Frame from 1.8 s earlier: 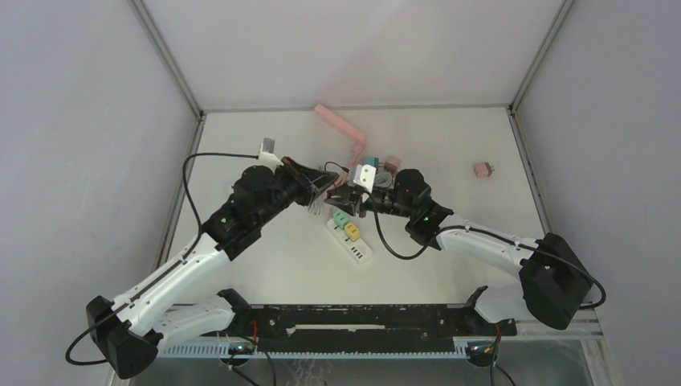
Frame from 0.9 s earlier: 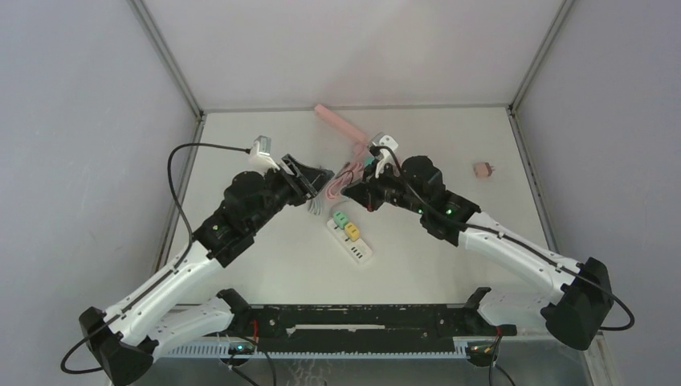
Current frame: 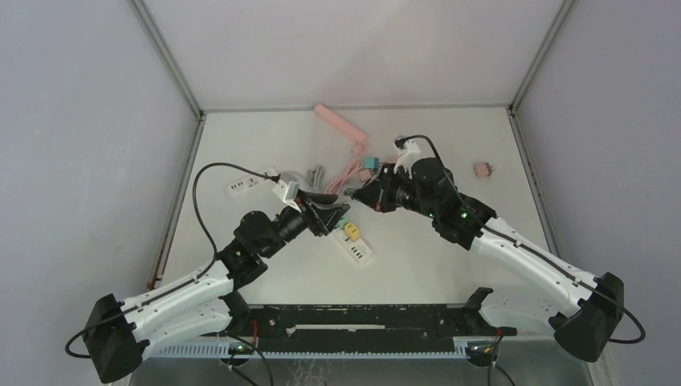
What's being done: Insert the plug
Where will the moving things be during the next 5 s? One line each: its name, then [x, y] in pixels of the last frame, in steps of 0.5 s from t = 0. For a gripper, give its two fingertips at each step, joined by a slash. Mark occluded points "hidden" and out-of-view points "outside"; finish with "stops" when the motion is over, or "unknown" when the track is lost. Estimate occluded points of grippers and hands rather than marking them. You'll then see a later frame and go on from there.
robot's left gripper: [338, 196]/[348, 204] [337, 197]/[348, 206] [321, 218]/[334, 219] [319, 227]/[329, 222] [326, 236]/[333, 231] [333, 233]/[339, 228] stops
robot's right gripper: [355, 194]/[355, 194] [357, 198]/[357, 198] [368, 224]/[368, 224] [365, 234]/[365, 234] [358, 236]/[358, 236] [357, 242]/[357, 242] [358, 247]/[358, 247] stops

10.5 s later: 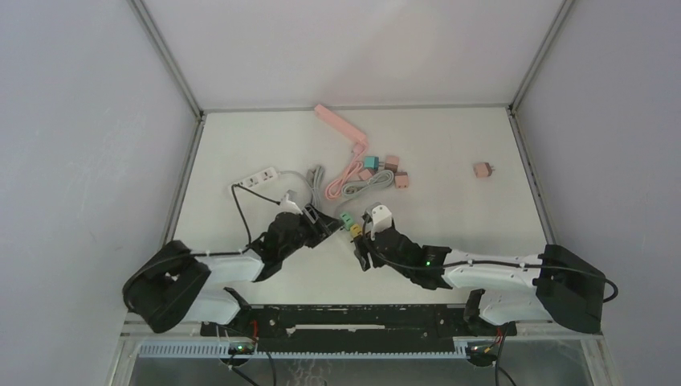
white power strip with green and yellow adapters: [353, 243] [353, 243] [353, 244] hidden hidden [450, 229] stops
plain white power strip: [252, 181] [252, 181] [252, 181] [252, 181] [252, 181] [252, 181] [252, 181] [252, 181] [252, 181] [252, 181] [262, 193]
pink plug adapter: [401, 180] [401, 180] [401, 180] [407, 179] [429, 177] [468, 170] stops
robot's left gripper: [332, 229]/[341, 221] [287, 208]/[309, 201] [239, 192]/[271, 188] [223, 195]/[256, 189] [218, 195]/[251, 190] [220, 196]/[252, 191] [228, 195]/[261, 190] [233, 195]/[263, 187] [220, 170]/[246, 159] [226, 173]/[247, 161] [249, 202]/[265, 189]
robot's right gripper: [356, 251]/[375, 240] [353, 254]/[372, 242] [355, 254]/[368, 245] [395, 260]/[411, 257] [442, 244]/[458, 251] [441, 226]/[463, 239] [438, 213]/[464, 226] [436, 209]/[463, 217] [432, 211]/[458, 216] [429, 214]/[455, 217] [427, 214]/[452, 217]

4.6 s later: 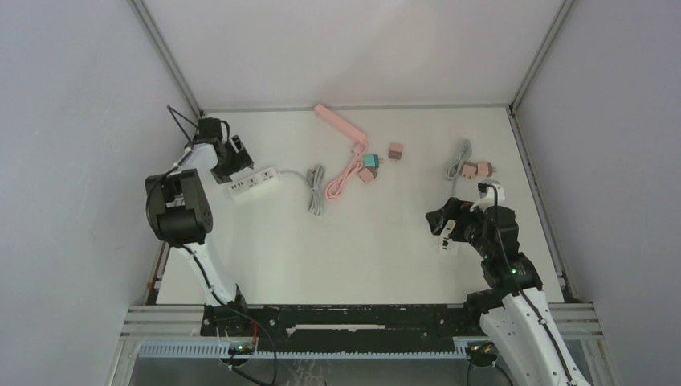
plain white power strip: [252, 181] [266, 197] [279, 213] [265, 213] [242, 208] [271, 228] [286, 230] [300, 231] stops
robot's left gripper: [232, 179]/[251, 167] [259, 212]/[275, 199] [273, 225]/[292, 215] [265, 223]/[278, 215] [228, 207]/[238, 195] [270, 235]/[282, 226] [296, 239]/[309, 231] [294, 238]/[315, 228] [249, 203]/[279, 198] [223, 206]/[257, 207] [225, 205]/[258, 206]
robot's right gripper: [428, 214]/[454, 217] [426, 215]/[451, 217] [424, 216]/[449, 217] [422, 218]/[446, 219] [421, 219]/[445, 219] [419, 220]/[443, 220] [417, 222]/[441, 222] [419, 210]/[446, 212] [442, 190]/[472, 199] [478, 170]/[504, 185] [493, 148]/[514, 166]

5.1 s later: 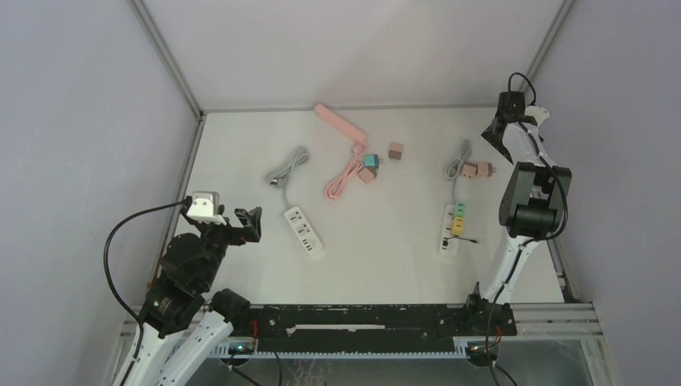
pink plug adapter: [485, 170] [485, 170] [489, 180] [495, 181] [494, 180] [494, 180] [493, 179] [491, 179] [482, 166] hidden hidden
robot's left gripper: [226, 205]/[259, 206] [231, 204]/[264, 206] [231, 204]/[264, 206] [231, 204]/[264, 206] [231, 204]/[264, 206] [233, 203]/[266, 207] [233, 203]/[266, 206] [234, 202]/[266, 206] [229, 202]/[262, 203] [245, 204]/[276, 206] [279, 204]/[303, 206]
robot's right gripper: [494, 143]/[514, 161] [482, 159]/[500, 173] [484, 175]/[501, 188] [484, 176]/[504, 189] [488, 178]/[512, 188] [484, 179]/[503, 185] [483, 178]/[501, 184] [487, 178]/[499, 182] [476, 165]/[489, 167] [426, 175]/[440, 172] [374, 205]/[385, 195]

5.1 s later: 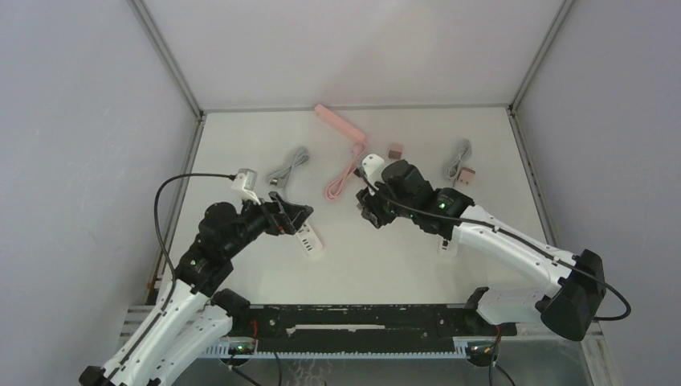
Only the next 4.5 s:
pink plug adapter: hidden hidden hidden [336, 207] [326, 199] [320, 191] [316, 183] [316, 181] [315, 187] [318, 191]
robot's left gripper: [290, 206]/[311, 207] [318, 209]/[333, 210] [334, 212]/[341, 212] [335, 208]/[338, 208] [320, 194]/[322, 195] [311, 189]/[312, 190] [312, 182]/[312, 182] [313, 181]/[312, 182] [312, 186]/[312, 186] [290, 205]/[303, 199]
robot's right gripper: [364, 213]/[374, 202] [345, 223]/[353, 210] [335, 224]/[342, 210] [333, 219]/[341, 204] [331, 202]/[345, 188] [321, 187]/[325, 182] [318, 188]/[320, 186] [314, 187]/[315, 185] [315, 192]/[315, 191] [326, 194]/[329, 192]

